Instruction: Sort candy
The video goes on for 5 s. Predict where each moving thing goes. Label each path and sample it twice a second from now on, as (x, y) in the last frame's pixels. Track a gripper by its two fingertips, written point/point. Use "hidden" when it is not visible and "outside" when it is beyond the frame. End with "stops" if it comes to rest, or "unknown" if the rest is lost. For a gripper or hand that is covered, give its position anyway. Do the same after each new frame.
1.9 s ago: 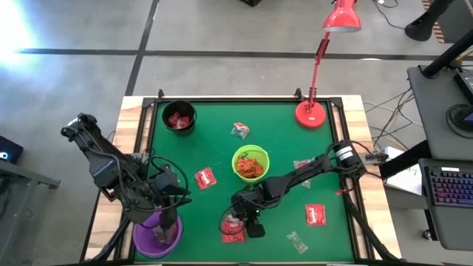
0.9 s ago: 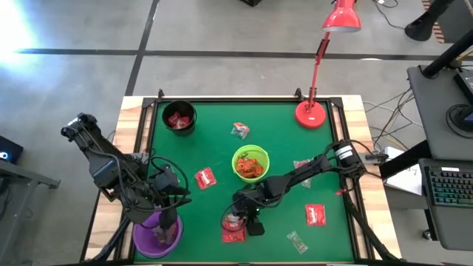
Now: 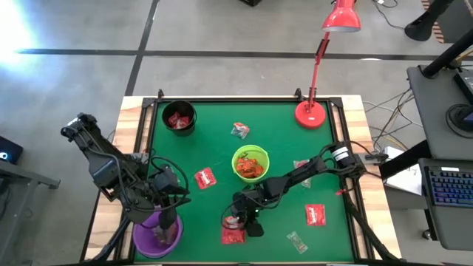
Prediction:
red Skittles packet: (233, 233) (233, 231) (233, 226) (231, 214) (229, 199) (227, 194) hidden hidden hidden hidden hidden
robot's left gripper: (190, 194)/(191, 199) (189, 193)/(190, 198) (188, 195)/(189, 200) (187, 197)/(189, 203) (188, 203)/(189, 210) stops
robot's right gripper: (241, 229)/(240, 223) (240, 224)/(240, 222) (240, 221)/(240, 221) (236, 208)/(236, 208) (228, 198)/(228, 198) (232, 206)/(232, 206) (231, 210)/(229, 204) (225, 204)/(221, 196) (226, 207)/(222, 200) (232, 204)/(227, 197) (228, 198)/(224, 191)

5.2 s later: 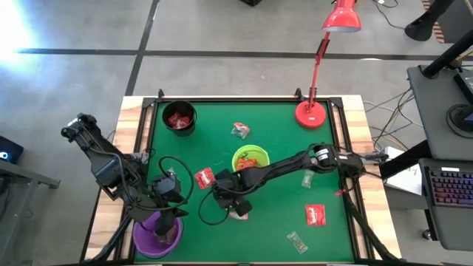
red Skittles packet: hidden hidden hidden hidden hidden hidden hidden (209, 167) (207, 162) (205, 158) (204, 156)
robot's left gripper: (187, 204)/(188, 213) (187, 204)/(188, 213) (187, 204)/(188, 213) (188, 204)/(189, 214) (187, 207)/(188, 217) (185, 205)/(185, 214) (174, 182)/(175, 190) (179, 160)/(182, 168) (196, 156)/(200, 162) (195, 153)/(199, 159) (197, 153)/(199, 156)
robot's right gripper: (229, 199)/(225, 192) (227, 195)/(224, 187) (230, 194)/(227, 186) (232, 193)/(231, 192) (224, 190)/(224, 190) (226, 192)/(226, 192) (219, 188)/(219, 188) (207, 163)/(207, 163) (203, 158)/(203, 157) stops

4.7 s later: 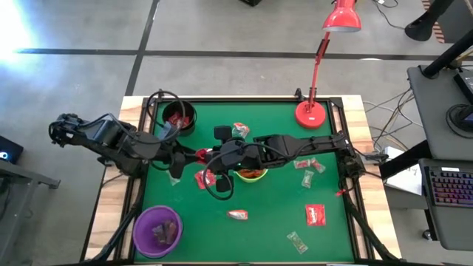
red Skittles packet: (205, 156) (203, 156) (202, 157) (197, 149) (192, 140) (182, 120) hidden (178, 123) stops
robot's left gripper: (196, 152)/(199, 157) (198, 154)/(199, 155) (199, 157)/(199, 157) (197, 157)/(197, 157) (185, 142)/(185, 142) (176, 120)/(176, 120) (168, 114)/(168, 114) (172, 114)/(172, 114) (174, 109)/(178, 111) (169, 107)/(173, 110) (165, 103)/(169, 107)
robot's right gripper: (203, 157)/(203, 157) (202, 157)/(202, 157) (201, 160)/(201, 158) (205, 151)/(206, 146) (224, 141)/(225, 136) (242, 123)/(243, 118) (261, 97)/(262, 93) (264, 92)/(265, 88) (267, 88)/(268, 84) (259, 89)/(260, 85) (249, 100)/(250, 96)

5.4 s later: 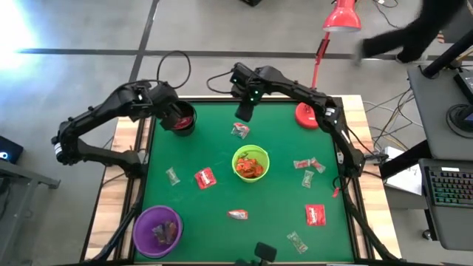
orange wrapped candy: (241, 127) (241, 127) (241, 127) (241, 127) (242, 127) (245, 124) (244, 112) (245, 132) (246, 149) hidden hidden
robot's left gripper: (161, 101)/(164, 105) (160, 100)/(163, 104) (159, 100)/(162, 104) (159, 100)/(162, 105) (159, 101)/(162, 105) (159, 101)/(162, 105) (159, 101)/(162, 105) (159, 101)/(162, 105) (157, 102)/(161, 106) (157, 107)/(160, 111) (161, 112)/(163, 116)
robot's right gripper: (244, 109)/(245, 106) (240, 116)/(242, 113) (241, 125)/(243, 120) (242, 130)/(244, 125) (244, 127)/(245, 125) (246, 123)/(246, 123) (246, 117)/(246, 116) (251, 136)/(251, 136) (249, 153)/(249, 153) (249, 161)/(249, 155) (250, 162)/(252, 155)

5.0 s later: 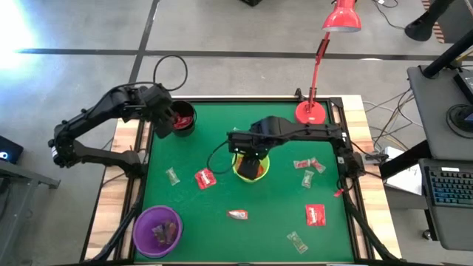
red candy in clear wrapper: (318, 166) (318, 166) (318, 166) (318, 166) (318, 166) (318, 166) hidden hidden hidden (267, 133) (245, 133)
robot's left gripper: (161, 112)/(163, 116) (158, 111)/(160, 116) (160, 110)/(162, 114) (162, 110)/(165, 114) (164, 111)/(167, 115) (164, 111)/(167, 115) (164, 111)/(167, 115) (164, 111)/(167, 115) (169, 115)/(170, 120) (190, 125)/(190, 130) (204, 126)/(202, 131)
robot's right gripper: (250, 162)/(252, 155) (270, 154)/(276, 149) (299, 153)/(305, 149) (313, 160)/(320, 155) (316, 169)/(322, 164) (318, 171)/(323, 166) (320, 171)/(323, 169) (318, 169)/(318, 169) (304, 163)/(304, 163) (270, 141)/(270, 141) (244, 137)/(244, 137)

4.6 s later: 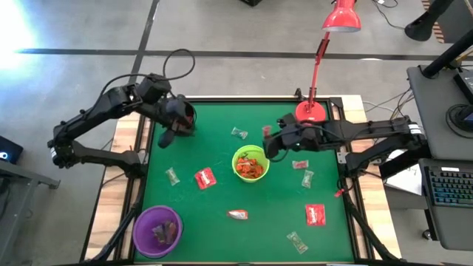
red candy in clear wrapper: (267, 133) (240, 134) (225, 132) (215, 131) (214, 130) (213, 131) (200, 145) (182, 170) (167, 192) (160, 213) (158, 227)
robot's left gripper: (195, 129)/(194, 134) (203, 127)/(201, 132) (210, 129)/(206, 137) (216, 126)/(213, 134) (217, 130)/(216, 133) (215, 133)/(215, 133) (200, 147)/(200, 147) (183, 170)/(183, 170) (167, 193)/(167, 194) (155, 214)/(155, 215) (154, 219)/(154, 221)
robot's right gripper: (265, 138)/(265, 138) (238, 138)/(238, 138) (221, 136)/(221, 136) (216, 134)/(216, 134) (215, 136)/(215, 136) (215, 137)/(216, 136) (216, 139)/(218, 133) (224, 140)/(226, 134) (229, 140)/(232, 134) (237, 141)/(239, 135) (238, 141)/(239, 135)

